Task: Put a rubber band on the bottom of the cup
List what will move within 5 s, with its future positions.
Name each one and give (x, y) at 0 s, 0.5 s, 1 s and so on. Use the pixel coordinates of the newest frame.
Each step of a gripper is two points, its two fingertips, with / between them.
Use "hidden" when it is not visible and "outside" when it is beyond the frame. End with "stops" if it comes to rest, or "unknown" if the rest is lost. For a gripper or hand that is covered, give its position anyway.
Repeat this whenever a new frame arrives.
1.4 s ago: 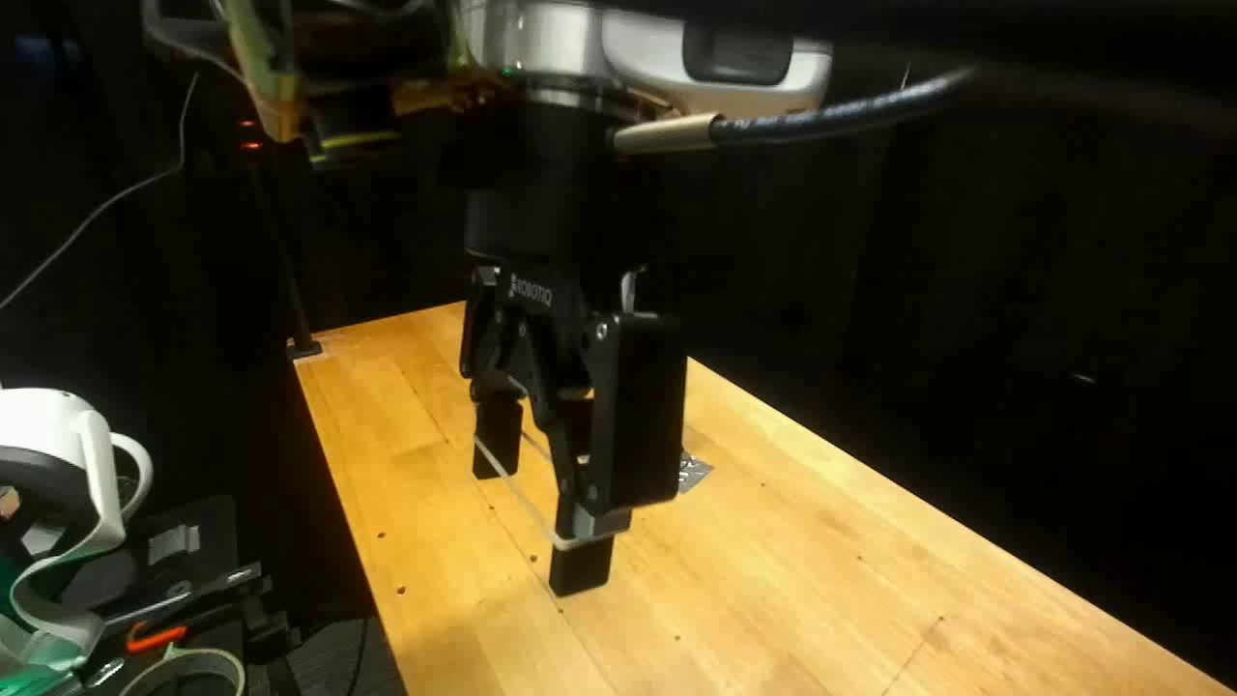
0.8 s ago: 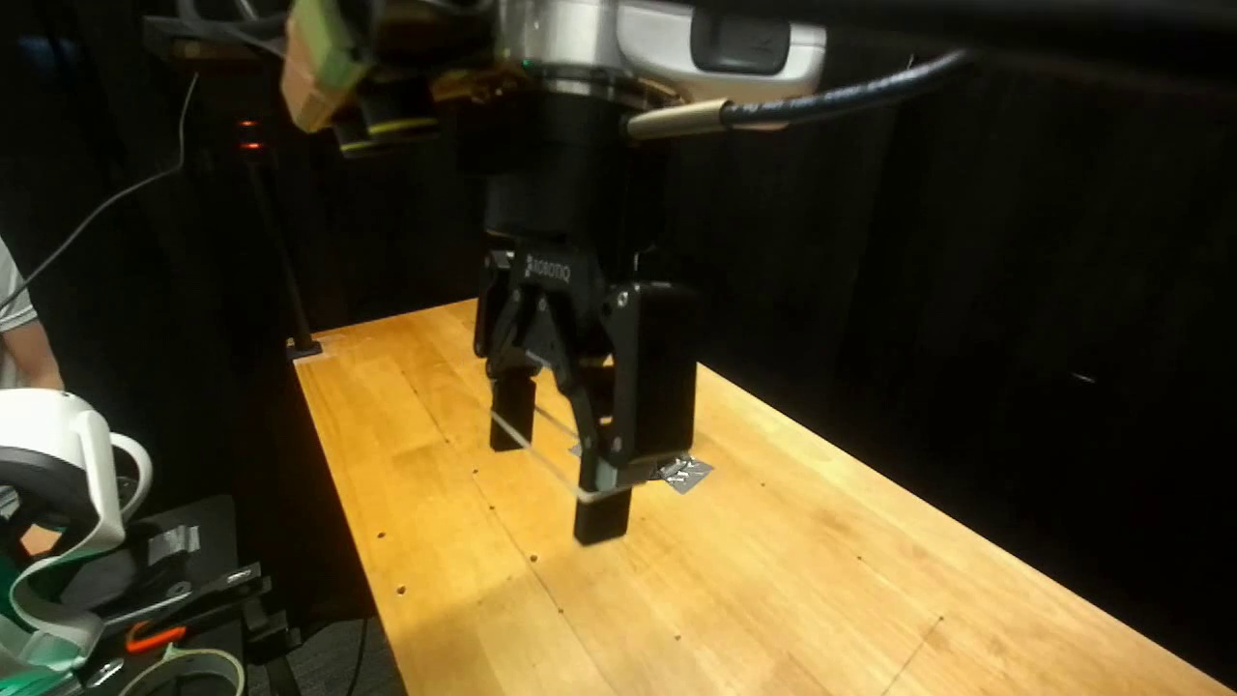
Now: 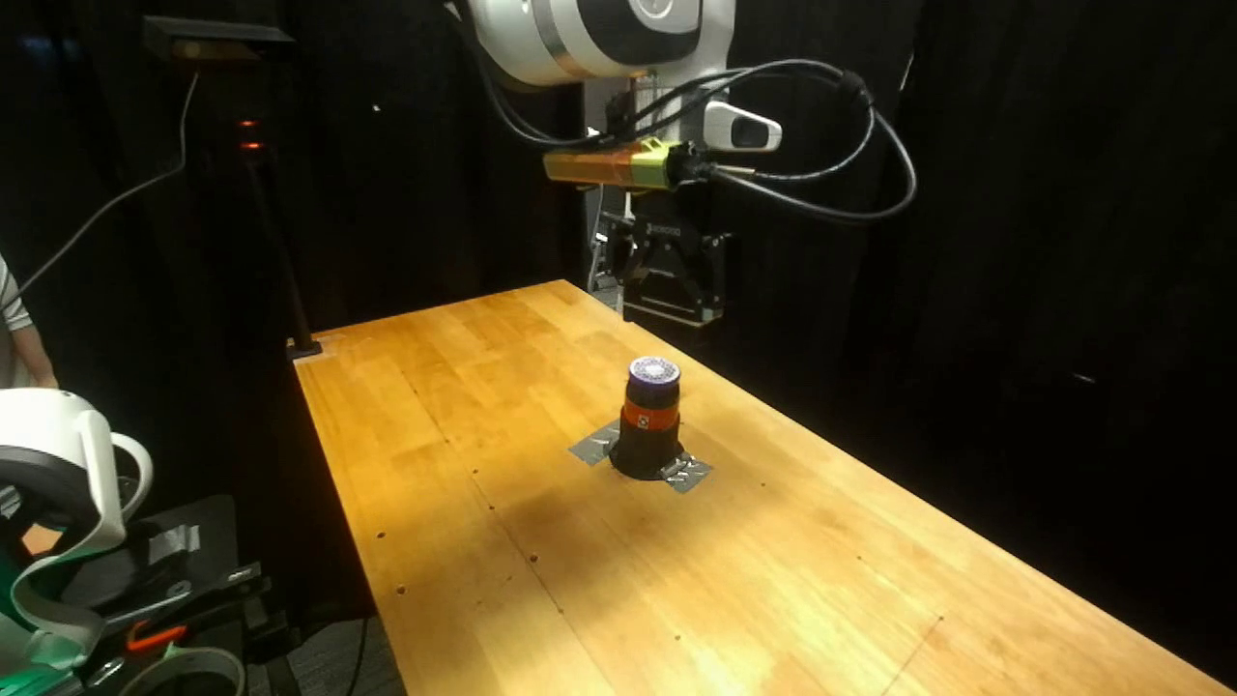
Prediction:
beige rubber band: (663, 309) (679, 334) (682, 363) (678, 376) (666, 381) (654, 386) (646, 391) (644, 398) (641, 405) (643, 414) hidden
gripper: (701, 344)/(636, 323) (714, 364)/(659, 340) (705, 389)/(657, 358) (702, 406)/(656, 372) (683, 408)/(637, 373) (670, 412)/(622, 375) (660, 425)/(612, 387) (653, 437)/(606, 398) (637, 439)/(606, 413) (625, 444)/(619, 439) (631, 457)/(624, 451)

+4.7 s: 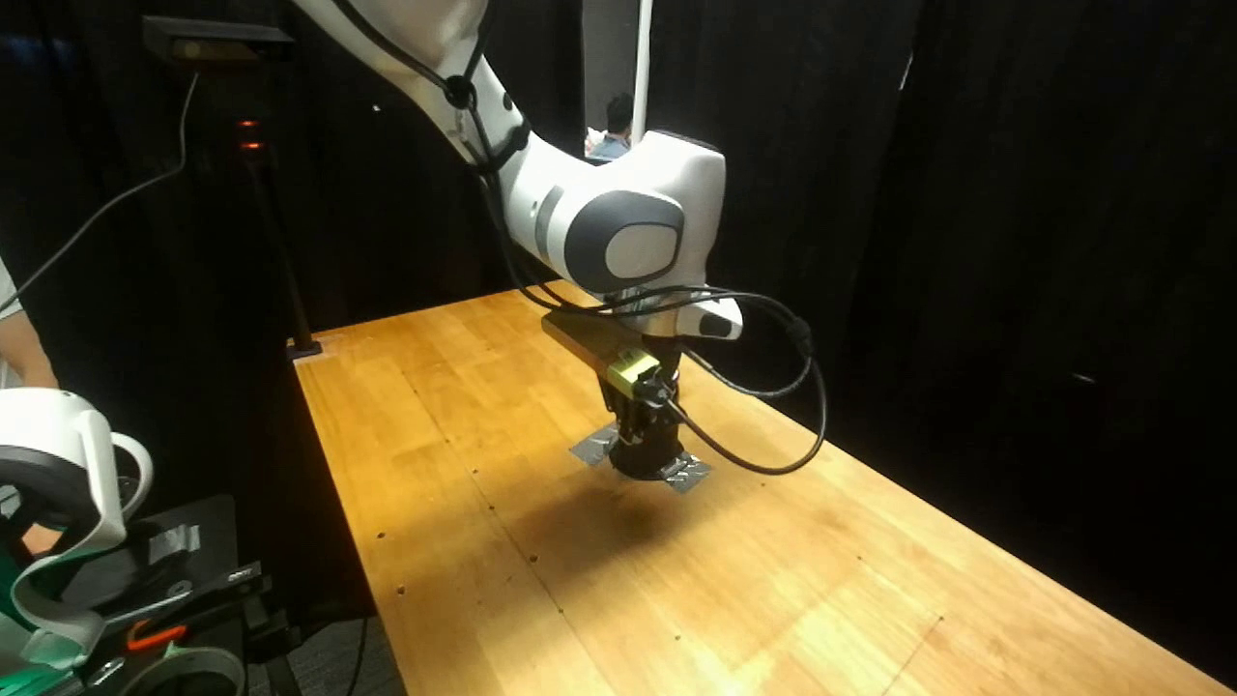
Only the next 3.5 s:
gripper: (629, 452)/(624, 448) (628, 454)/(623, 449) (629, 437)/(624, 432) (639, 421)/(633, 415) (644, 416)/(638, 410) (633, 411)/(627, 406) (623, 401)/(617, 396) (627, 385)/(621, 380)

